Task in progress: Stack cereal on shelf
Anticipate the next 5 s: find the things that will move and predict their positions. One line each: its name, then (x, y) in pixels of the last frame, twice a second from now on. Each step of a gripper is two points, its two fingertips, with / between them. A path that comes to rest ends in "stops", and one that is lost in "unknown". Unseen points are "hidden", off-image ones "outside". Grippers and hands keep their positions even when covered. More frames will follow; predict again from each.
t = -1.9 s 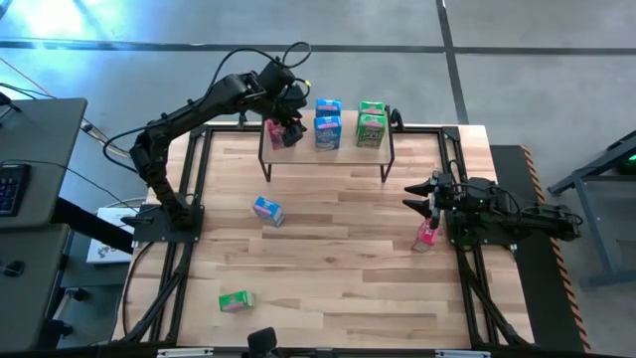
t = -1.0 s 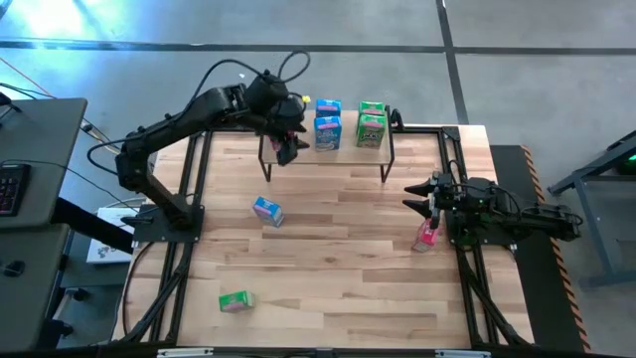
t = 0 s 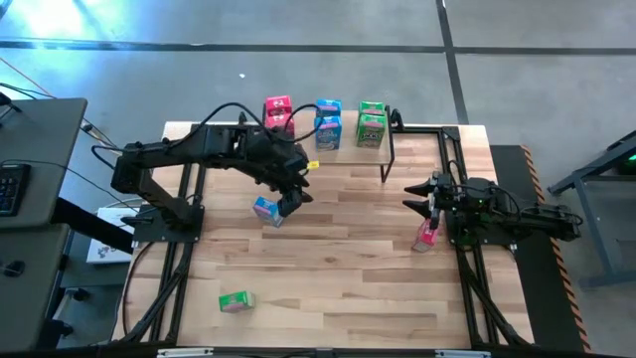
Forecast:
robot's left gripper: (308, 187)/(311, 200) (289, 215)/(295, 227) (268, 250)/(272, 265) (246, 271)/(250, 287) (233, 277)/(237, 293) (234, 287)/(238, 304) stops

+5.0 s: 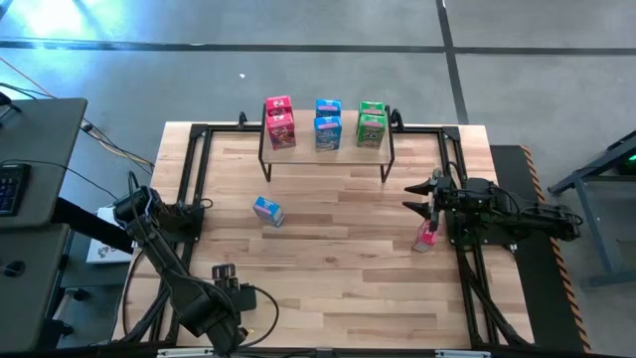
robot's left gripper: (236, 292)/(238, 308) (238, 291)/(240, 308) (238, 292)/(240, 308) (239, 294)/(242, 311) (239, 294)/(241, 310) (239, 295)/(241, 312) (238, 292)/(240, 313) (241, 292)/(244, 313) (245, 293)/(247, 309) (250, 297)/(251, 306) (265, 288)/(266, 297)

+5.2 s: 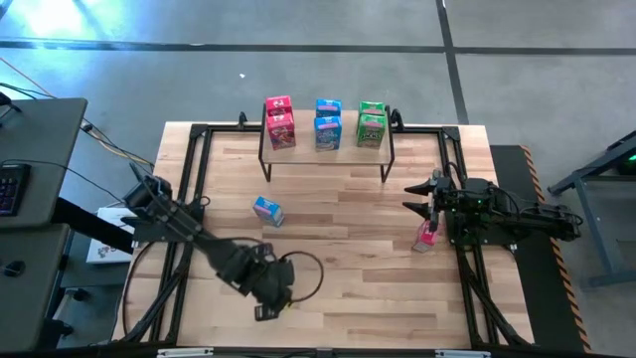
green cereal box: hidden hidden (306, 250) (311, 247) (319, 243) (329, 236) (334, 231) (344, 228) (355, 225) (359, 221) (361, 220)
robot's left gripper: (275, 280)/(276, 289) (294, 262)/(295, 271) (301, 249)/(303, 258) (311, 236)/(314, 244) (317, 231)/(321, 239) (326, 226)/(330, 233) (328, 219)/(331, 227) (338, 217)/(341, 225) (349, 214)/(352, 223) (354, 210)/(357, 218) (358, 209)/(360, 217)
robot's right gripper: (402, 203)/(404, 191) (402, 203)/(404, 191) (402, 201)/(404, 190) (406, 192)/(405, 183) (417, 187)/(412, 176) (418, 185)/(414, 169) (393, 200)/(391, 183) (376, 216)/(372, 198) (365, 222)/(361, 204) stops

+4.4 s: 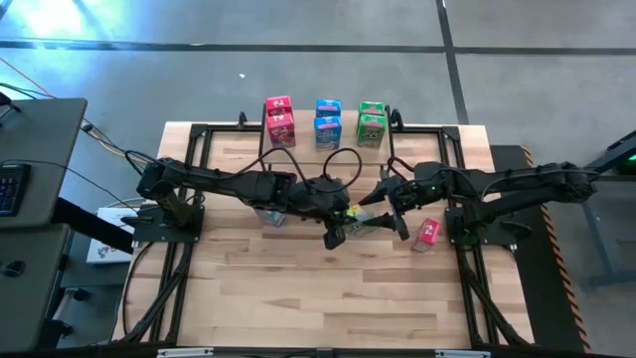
green cereal box: (359, 222) (360, 221) (362, 219) (363, 219) (363, 219) (364, 218) (365, 212) (369, 193) (377, 163) (382, 139) (382, 139)
robot's left gripper: (353, 211)/(355, 219) (358, 209)/(360, 217) (357, 209)/(359, 218) (357, 210)/(359, 218) (357, 209)/(360, 218) (357, 203)/(362, 219) (355, 195)/(361, 211) (349, 176)/(355, 193) (328, 156)/(333, 173) (298, 132)/(304, 150) (285, 127)/(291, 145)
robot's right gripper: (362, 223)/(358, 206) (363, 223)/(358, 207) (362, 224)/(358, 208) (362, 222)/(359, 212) (361, 222)/(359, 212) (361, 222)/(359, 211) (366, 218)/(363, 208) (372, 200)/(371, 189) (381, 161)/(382, 150) (388, 139)/(390, 128) (386, 139)/(388, 129)

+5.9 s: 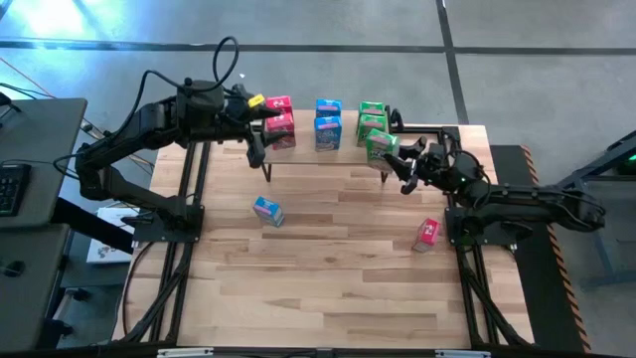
green cereal box: (382, 151) (377, 153) (371, 152) (360, 150) (358, 145) (359, 145) (360, 146) (362, 146) stops
robot's right gripper: (385, 154)/(387, 145) (379, 157)/(383, 147) (374, 157)/(378, 148) (358, 155)/(362, 146) (359, 151)/(363, 142) (359, 152)/(363, 142) (359, 152)/(363, 143) (361, 151)/(365, 142) (364, 152)/(370, 142) (363, 154)/(369, 143) (368, 151)/(375, 141)

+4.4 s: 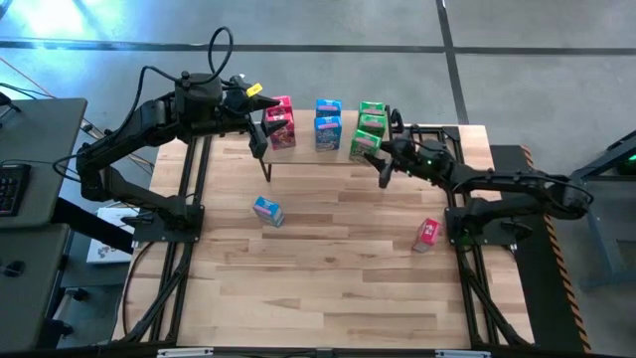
robot's right gripper: (363, 154)/(370, 143) (366, 151)/(373, 141) (369, 153)/(376, 142) (372, 154)/(382, 140) (383, 161)/(392, 148) (369, 175)/(376, 161) (367, 172)/(375, 158) (367, 170)/(376, 157) (364, 178)/(371, 164) (365, 165)/(373, 150) (370, 159)/(379, 143)

